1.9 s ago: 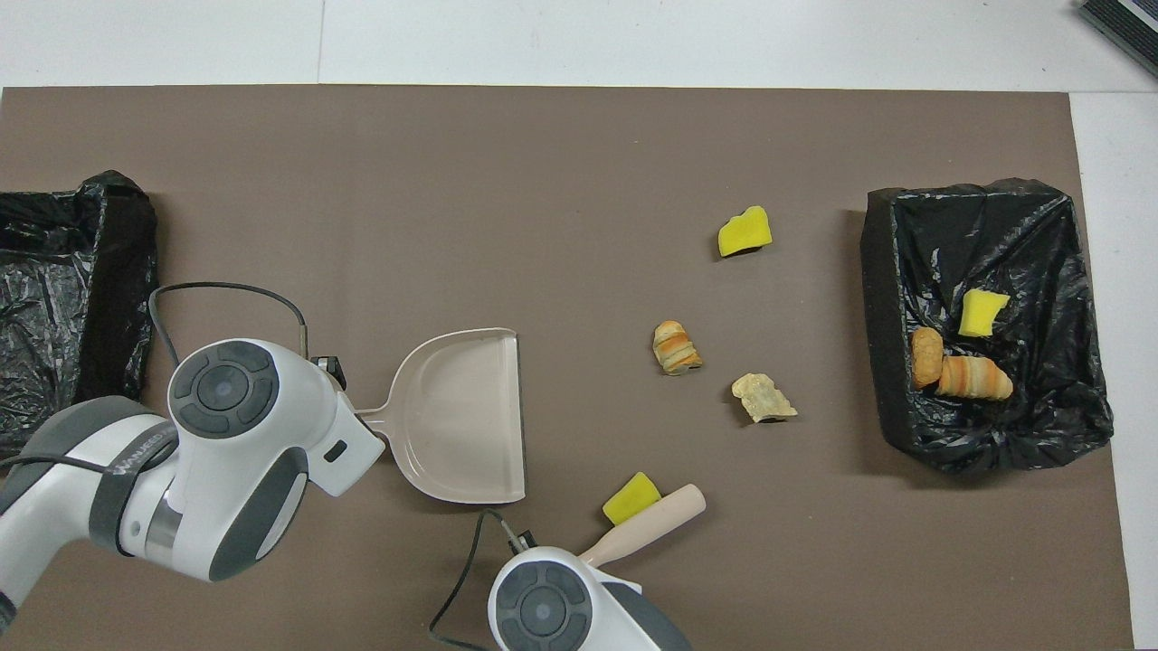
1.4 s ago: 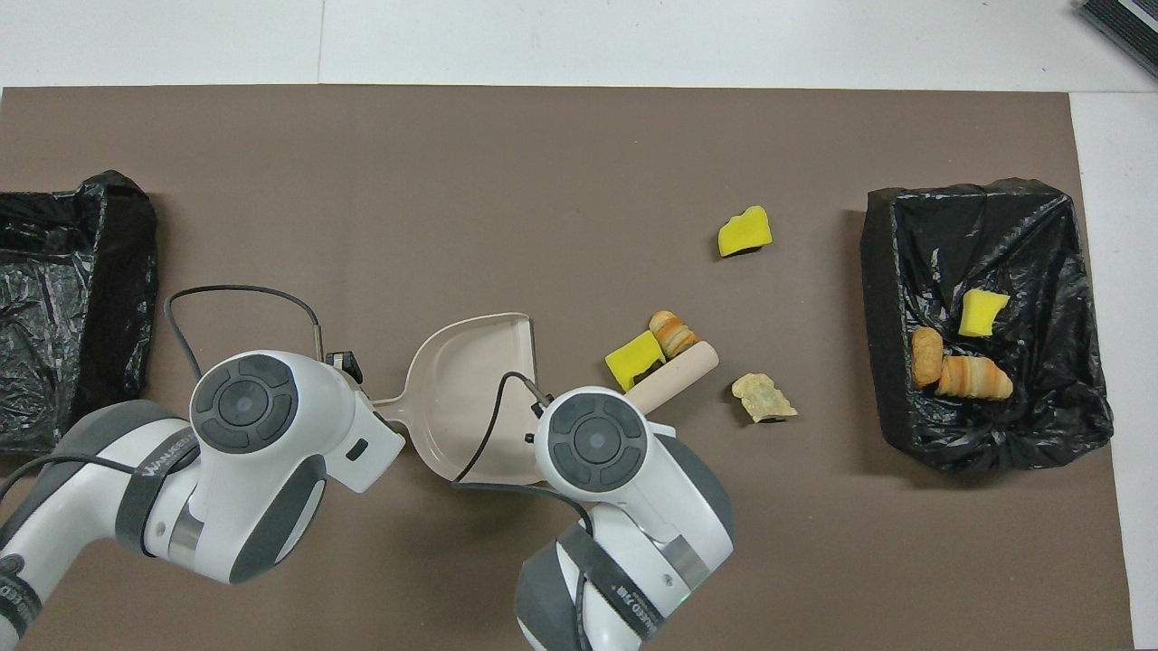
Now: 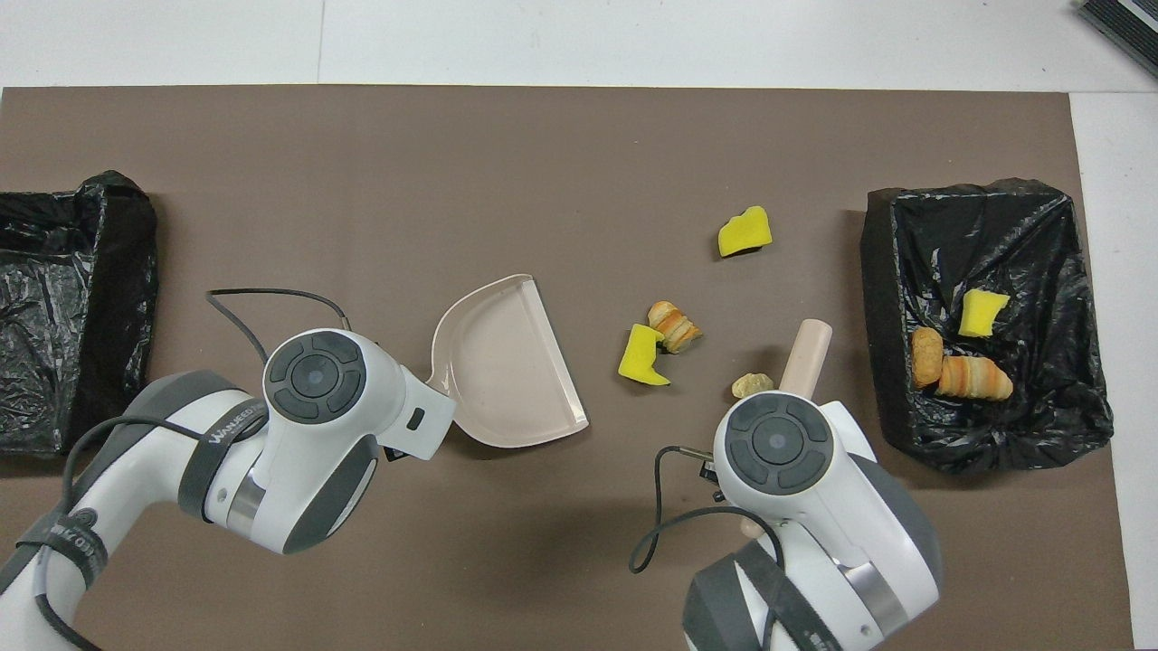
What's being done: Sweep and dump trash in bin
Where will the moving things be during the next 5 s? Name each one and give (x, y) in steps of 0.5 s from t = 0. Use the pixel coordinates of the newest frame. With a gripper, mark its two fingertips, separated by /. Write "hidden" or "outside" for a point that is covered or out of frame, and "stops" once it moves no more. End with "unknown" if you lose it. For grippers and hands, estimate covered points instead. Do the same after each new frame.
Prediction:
beige hand brush: (787, 418) (810, 450) (754, 410) (667, 384) (598, 408) (568, 428) (631, 369) (764, 273) (820, 222) (768, 249) (695, 308)
yellow sponge piece: (642, 354) (642, 354) (642, 354) (593, 339) (547, 371) (521, 381) (519, 409) stops
yellow sponge piece: (744, 231) (744, 231) (744, 231) (744, 231) (744, 231) (744, 231) (744, 231) (744, 231) (744, 231) (721, 250) (652, 306)
striped croissant piece: (673, 325) (673, 325) (673, 325) (636, 313) (588, 332) (585, 334) (584, 335) (584, 335) (584, 335) (584, 335) (560, 341)
pale bread scrap: (764, 398) (764, 398) (721, 384) (629, 359) (597, 382) (594, 383) (593, 383) (593, 383) (593, 383) (593, 383) (589, 392)
robot's right gripper: (771, 496)/(750, 489) (806, 524)/(785, 519) (755, 485)/(735, 482) (677, 457)/(658, 456) (621, 495)/(601, 499) (596, 512)/(576, 517) (662, 453)/(643, 458) (795, 347)/(776, 353) (872, 276)/(853, 283) (814, 307)/(797, 315) (725, 376)/(708, 385)

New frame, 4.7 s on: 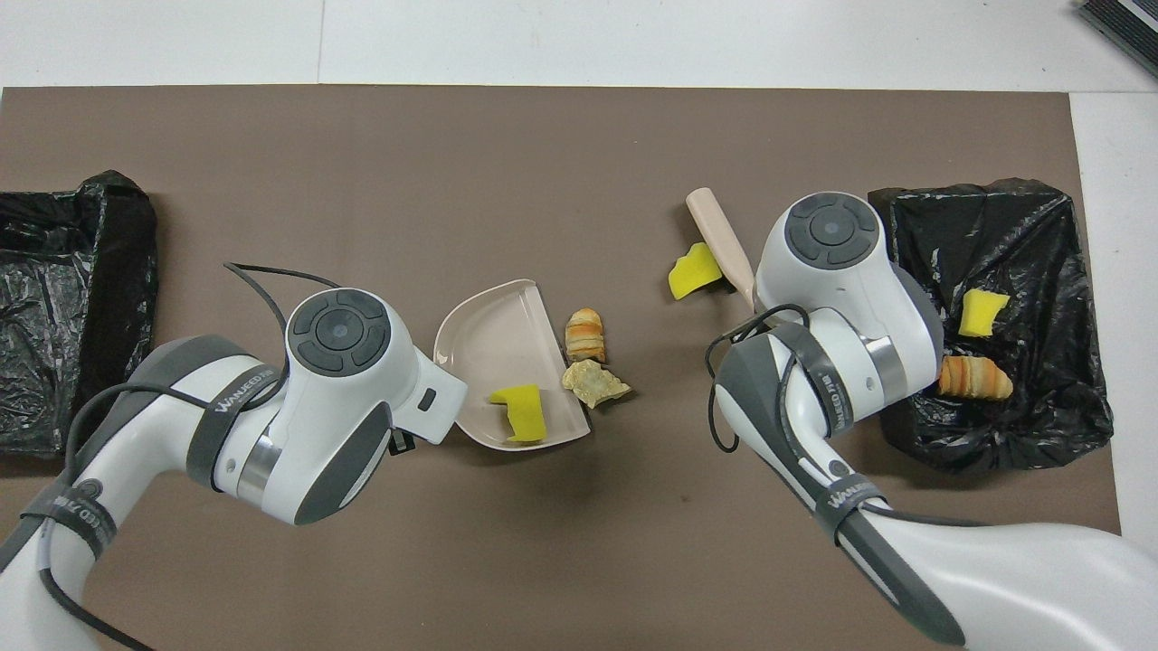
beige dustpan: (489, 371) (490, 371) (492, 368) (494, 365) (499, 359) (478, 332) (375, 284) (226, 250) (63, 283) (0, 301) (0, 296)
beige hand brush: (738, 268) (668, 334) (600, 379) (560, 385) (590, 375) (611, 368) (598, 378) (566, 415) (518, 513) (513, 583) (511, 587)
yellow sponge piece: (519, 411) (519, 411) (506, 404) (487, 395) (493, 389) (475, 361) (368, 318) (212, 287) (63, 311) hidden hidden
yellow sponge piece: (695, 271) (625, 327) (558, 367) (515, 374) (527, 359) (513, 326) (408, 280) (256, 248) (116, 277) hidden (21, 307)
striped croissant piece: (584, 335) (545, 345) (512, 346) (497, 339) (497, 333) (478, 306) (376, 258) (229, 223) (92, 246) hidden (11, 273)
pale bread scrap: (593, 383) (586, 397) (559, 409) (526, 413) (537, 396) (525, 361) (422, 317) (271, 291) (123, 324) hidden (16, 342)
robot's left gripper: (397, 415)/(390, 392) (398, 415)/(391, 393) (402, 413)/(395, 390) (410, 406)/(404, 384) (412, 405)/(406, 383) (398, 377)/(391, 355) (286, 332)/(280, 308) (105, 290)/(101, 265) outside outside outside
robot's right gripper: (784, 327)/(767, 336) (699, 413)/(682, 421) (639, 458)/(621, 466) (593, 472)/(574, 480) (627, 458)/(607, 464) (645, 454)/(624, 459) (640, 458)/(618, 463) (580, 505)/(558, 507) (524, 628)/(502, 628) outside outside

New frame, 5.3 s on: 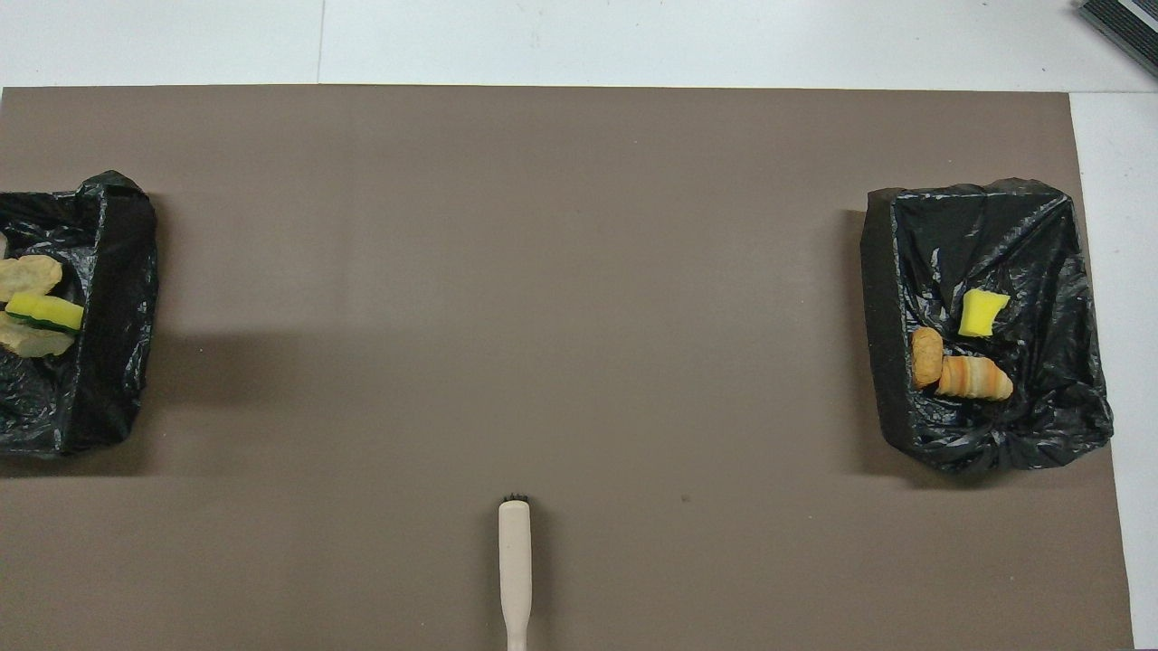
beige dustpan: (0, 253) hidden hidden (33, 246) (126, 217) (284, 209) (431, 237) (507, 287) (510, 304) stops
robot's left gripper: outside outside outside outside (8, 276)/outside (228, 290)/(206, 275) (406, 321)/(383, 313) (515, 369)/(492, 369) (501, 344)/(437, 350) (358, 266)/(285, 274) (206, 266)/(124, 264)
robot's right gripper: outside outside outside (531, 642)/(494, 641) (600, 553)/(551, 546) (781, 406)/(696, 389) (996, 317)/(898, 296) (1108, 292)/(995, 277) (1091, 296)/(977, 286) (1082, 311)/(970, 301) (1084, 312)/(973, 301)

